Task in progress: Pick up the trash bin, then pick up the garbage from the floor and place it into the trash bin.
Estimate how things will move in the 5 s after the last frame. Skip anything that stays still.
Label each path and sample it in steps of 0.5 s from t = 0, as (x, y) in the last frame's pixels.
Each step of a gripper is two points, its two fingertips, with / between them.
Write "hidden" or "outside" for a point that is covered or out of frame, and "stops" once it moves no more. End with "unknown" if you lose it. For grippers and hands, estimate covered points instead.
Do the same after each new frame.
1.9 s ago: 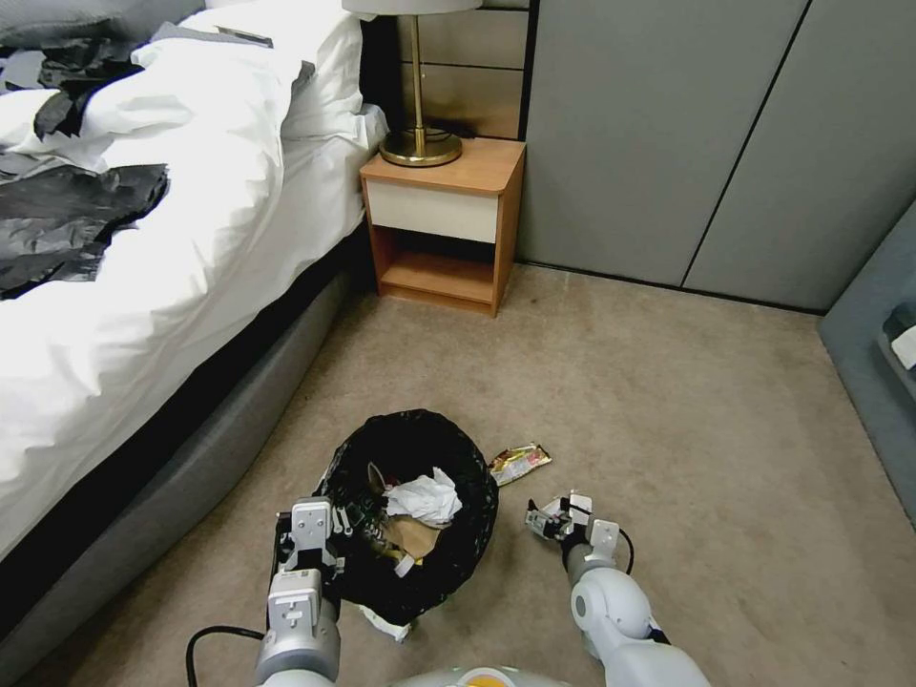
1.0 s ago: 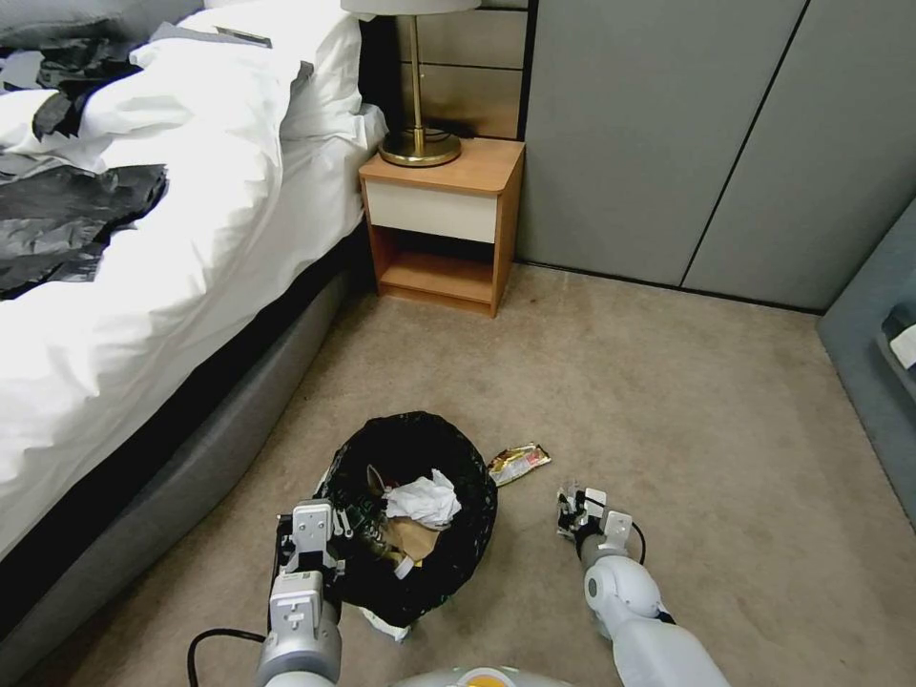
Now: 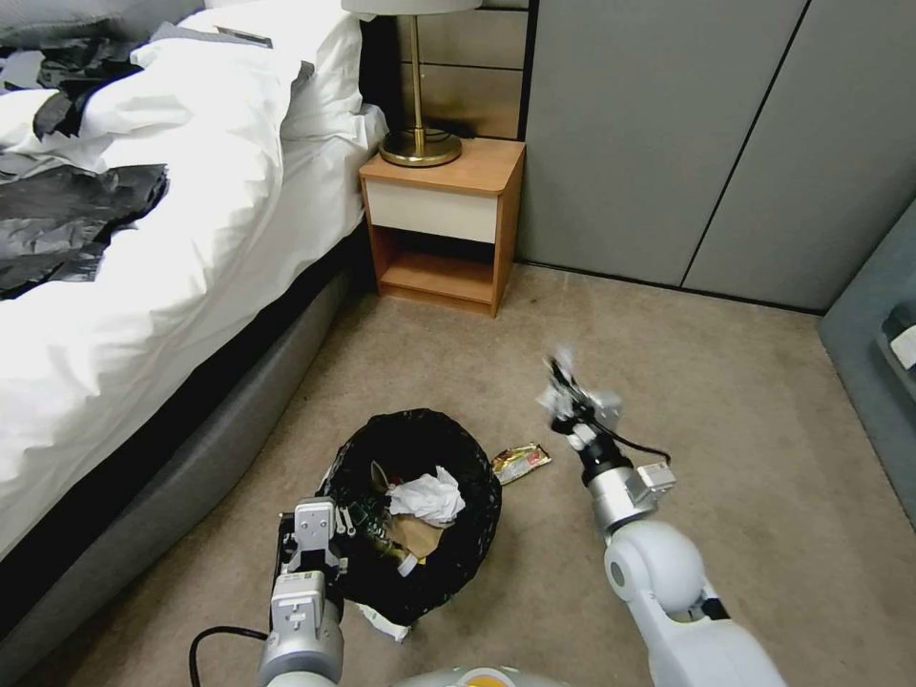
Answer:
small white crumpled wrapper: (557, 378) (505, 409) (454, 440) (402, 471) (400, 467) (397, 462) (394, 461) (394, 463) (394, 466) stops
robot's right gripper: (546, 354)/(546, 354) (409, 478)/(409, 478) (406, 489)/(403, 495) (422, 452)/(395, 487) (465, 386)/(409, 441) (640, 345)/(558, 361) (632, 407)/(560, 418) (594, 375)/(543, 418) (551, 404)/(527, 453) (535, 404)/(500, 441) (525, 429)/(480, 444)

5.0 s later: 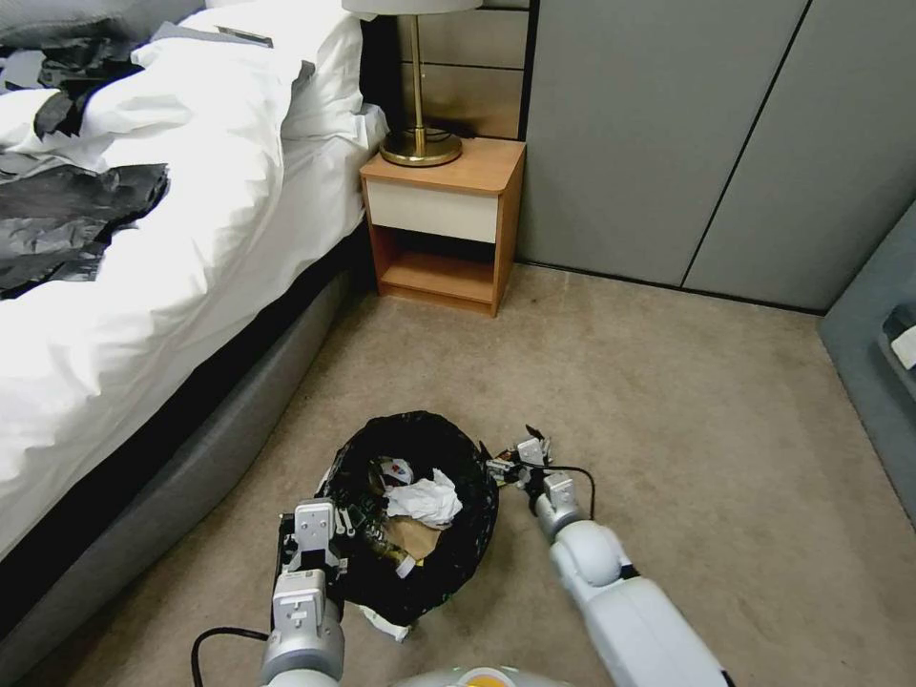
gold and red snack wrapper: (514, 465) (514, 465) (514, 465) (516, 465) (518, 464) (516, 461) (516, 449) (521, 379) (477, 381) (439, 485) (442, 493)
robot's right gripper: (525, 429)/(480, 444) (526, 463)/(480, 460) (530, 475)/(485, 466) (529, 470)/(486, 461) (533, 467)/(495, 460) (525, 462)/(505, 458) (509, 459)/(509, 459) (522, 359)/(522, 359) (449, 389)/(449, 390) (418, 484)/(418, 484) (415, 466)/(396, 487)

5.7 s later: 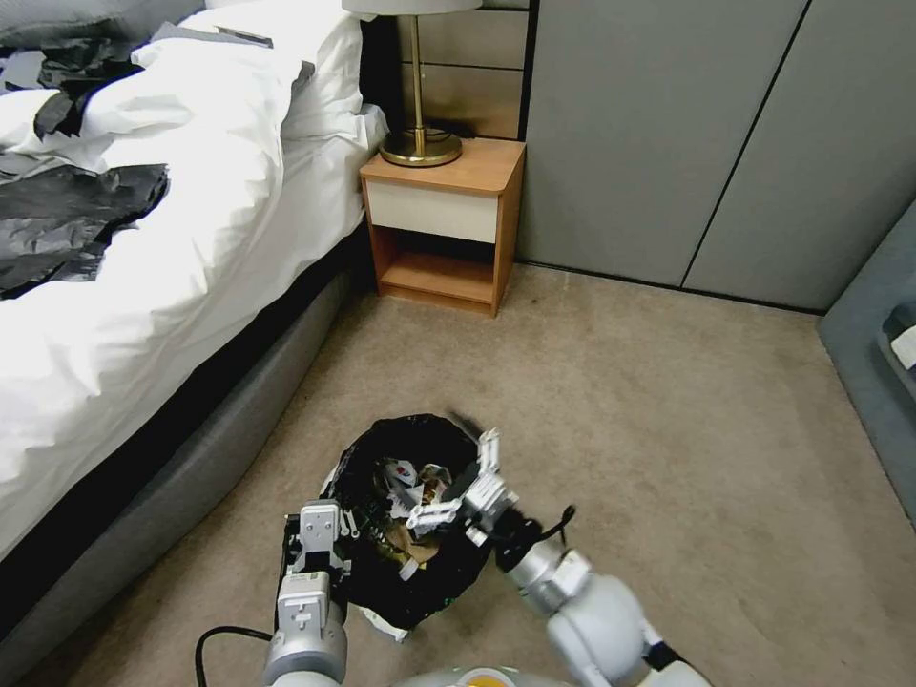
gold and red snack wrapper: (447, 504) (463, 523) stops
white plastic bottle with green label: (372, 610) (372, 610) (380, 605) (391, 600) (444, 591) (498, 586) (556, 599) (597, 618) (597, 618) (596, 609) (591, 570)
robot's right gripper: (448, 407)/(389, 462) (609, 366)/(527, 388) (617, 395)/(541, 410) (616, 390)/(540, 406) (616, 389)/(541, 404) (616, 385)/(541, 401) (619, 384)/(544, 400) (616, 380)/(540, 396) stops

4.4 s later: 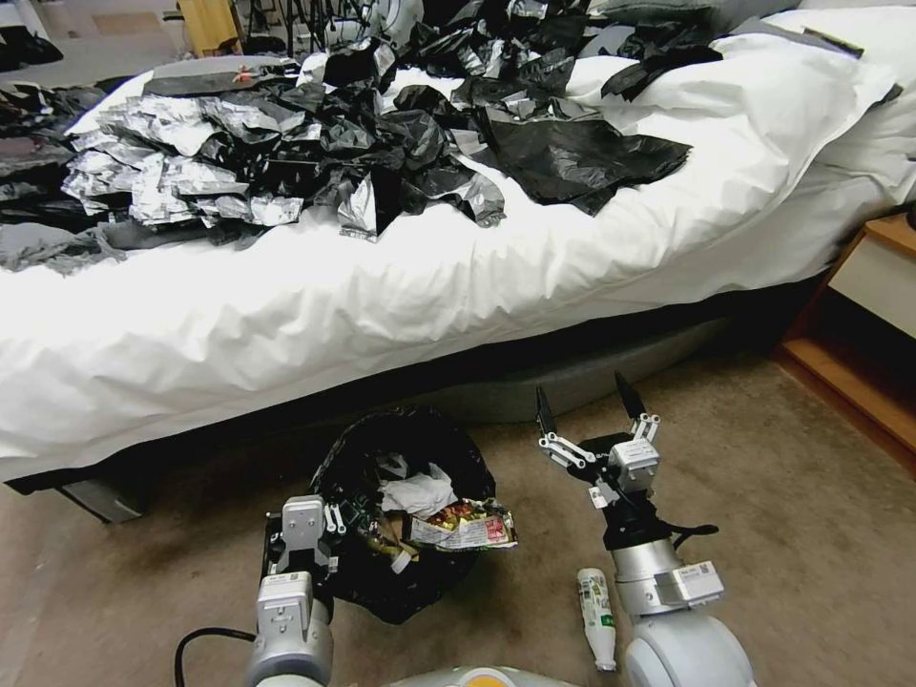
white plastic bottle with green label: (597, 618) (591, 571) (588, 564) (588, 564) (588, 564) (588, 564) (588, 564) (588, 564) (588, 564) (594, 561) (566, 515)
robot's right gripper: (615, 376)/(540, 390) (616, 377)/(541, 391) (619, 369)/(544, 384) (625, 385)/(553, 396) (614, 472)/(554, 480) (624, 531)/(569, 539) (616, 544)/(564, 549) (616, 556)/(566, 558) (612, 553)/(569, 554) (603, 546)/(584, 546) (599, 521)/(593, 521)

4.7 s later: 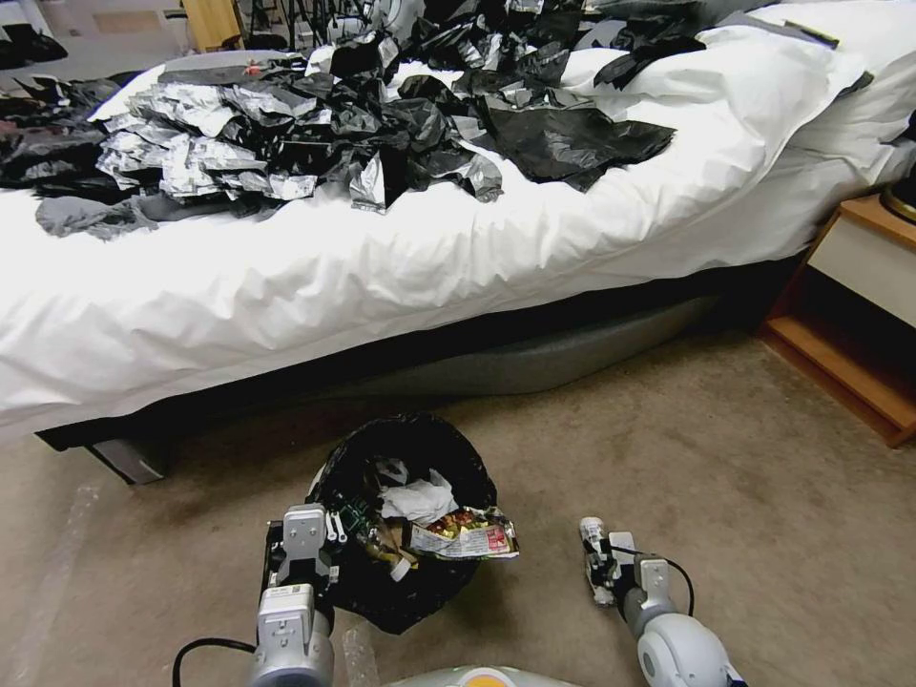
trash bin with black liner: (404, 521) (410, 526) (417, 531) (419, 537) (425, 543) (427, 545) (428, 546) (429, 547) (425, 544) stops
small white crumpled wrapper: (391, 472) (399, 479) (406, 487) (411, 492) (418, 497) hidden hidden hidden hidden hidden hidden
gold and red snack wrapper: (464, 534) (470, 540) (475, 547) (480, 549) (487, 554) (488, 555) (488, 555) (488, 555) (484, 552) stops
white plastic bottle with green label: (597, 560) (545, 485) (494, 411) (462, 439) (442, 457) (439, 475) (441, 495) (443, 516) stops
robot's left gripper: (319, 484)/(322, 484) (321, 487)/(323, 486) (331, 497)/(333, 497) (336, 502)/(338, 502) (342, 504)/(344, 503) (351, 506)/(353, 506) (352, 506)/(354, 506) (347, 511)/(349, 511) (341, 508)/(343, 507) stops
robot's right gripper: (600, 543)/(588, 543) (586, 442)/(580, 443) (495, 373)/(488, 379) (458, 440)/(453, 447) (457, 436)/(441, 453) (461, 432)/(416, 484) (476, 426)/(422, 488) (630, 304)/(541, 336) (670, 384)/(592, 390) (628, 417)/(556, 436) (621, 416)/(549, 436)

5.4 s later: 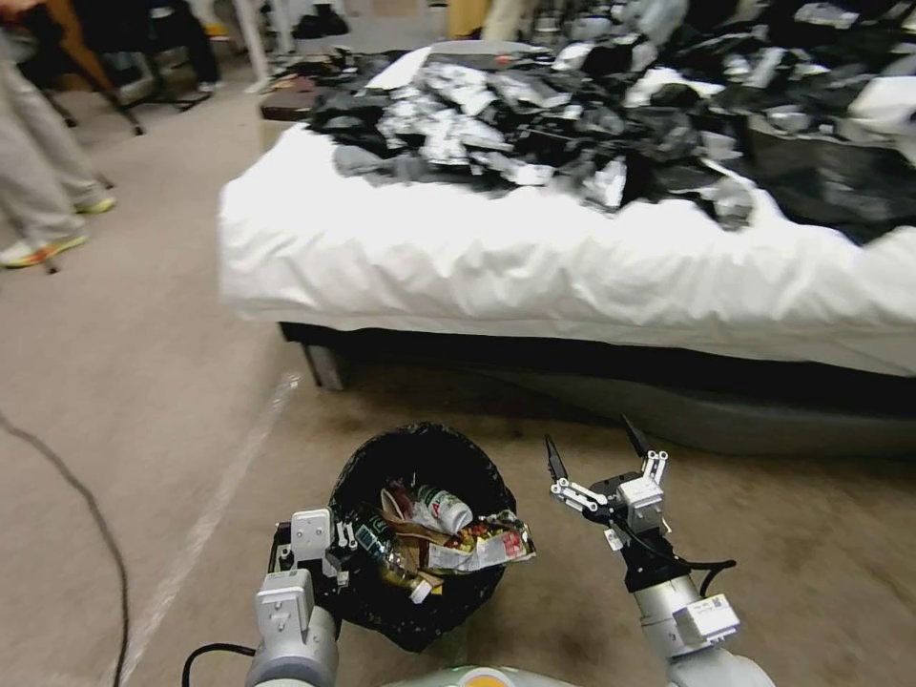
trash bin with black liner: (422, 535) (422, 534) (424, 531) (422, 528) (423, 526) (424, 523) (424, 519) (424, 520) (412, 513) (401, 502) (401, 500)
gold and red snack wrapper: (481, 544) (481, 542) (484, 540) (484, 537) (485, 534) (486, 531) (485, 527) (485, 524) (472, 512) (457, 497) (457, 494)
robot's right gripper: (620, 416)/(549, 437) (615, 421)/(544, 442) (612, 411)/(540, 433) (605, 412)/(535, 434) (607, 409)/(537, 432) (606, 408)/(536, 431) (606, 407)/(535, 430) (606, 414)/(535, 438) (599, 425)/(529, 450) (594, 431)/(525, 457) (593, 435)/(523, 462)

